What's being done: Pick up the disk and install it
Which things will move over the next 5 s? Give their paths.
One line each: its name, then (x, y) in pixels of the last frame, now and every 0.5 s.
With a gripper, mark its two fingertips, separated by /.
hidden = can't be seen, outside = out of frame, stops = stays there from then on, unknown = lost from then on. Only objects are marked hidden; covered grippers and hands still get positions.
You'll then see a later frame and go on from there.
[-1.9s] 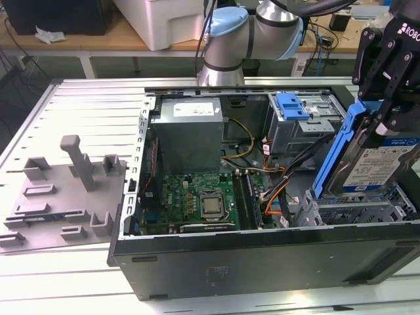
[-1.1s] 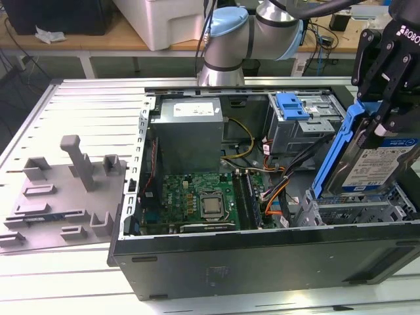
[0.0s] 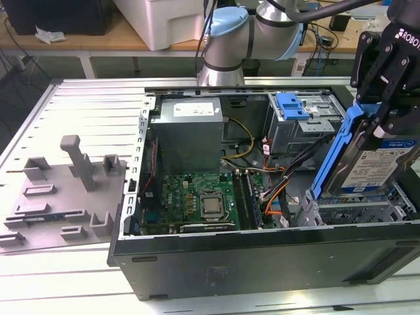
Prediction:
hard disk in blue caddy: (373, 154) (372, 156) (370, 157) (370, 158) stops
gripper: (355, 130)/(366, 145) (354, 131)/(365, 146) (353, 134)/(363, 149) (352, 135)/(363, 150) stops

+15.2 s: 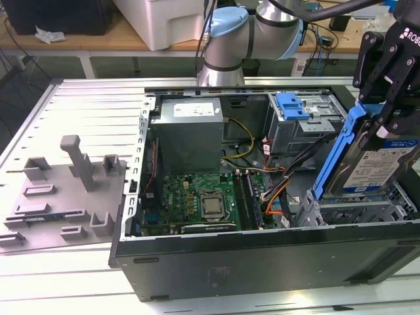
hard disk in blue caddy: (375, 154) (375, 155) (374, 156) (373, 157) (372, 158) (371, 160) (370, 161) (369, 162) (368, 163) stops
gripper: (357, 130)/(368, 145) (356, 130)/(368, 146) (356, 131)/(367, 147) (355, 133)/(366, 148) (354, 135)/(365, 150) (352, 137)/(363, 152) (352, 138)/(362, 154) (351, 139)/(362, 155) (351, 141)/(361, 156) (350, 142)/(360, 158) (349, 144)/(359, 159)

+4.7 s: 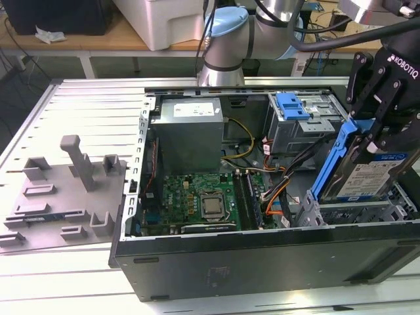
hard disk in blue caddy: (367, 165) (366, 167) (365, 168) (364, 169) (364, 170) (363, 172) (361, 173) (360, 175) (360, 177) (358, 178) (358, 179)
gripper: (349, 143)/(360, 158) (349, 144)/(359, 160) (348, 146)/(358, 162) (347, 148)/(357, 163) (346, 149)/(356, 165) (345, 151)/(355, 167) (344, 153)/(353, 169) (343, 155)/(352, 171) (342, 157)/(351, 173) (341, 159)/(350, 174) (340, 161)/(349, 176)

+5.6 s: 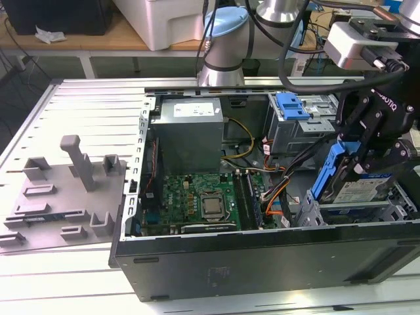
hard disk in blue caddy: (357, 180) (349, 195) (340, 209) stops
gripper: (340, 161)/(349, 176) (340, 161)/(349, 176) (339, 159)/(350, 179) (339, 159)/(350, 179) (339, 159)/(350, 179) (339, 159)/(350, 179) (339, 159)/(350, 179) (338, 156)/(350, 174) (342, 155)/(354, 172) (348, 155)/(361, 171) (352, 153)/(366, 168)

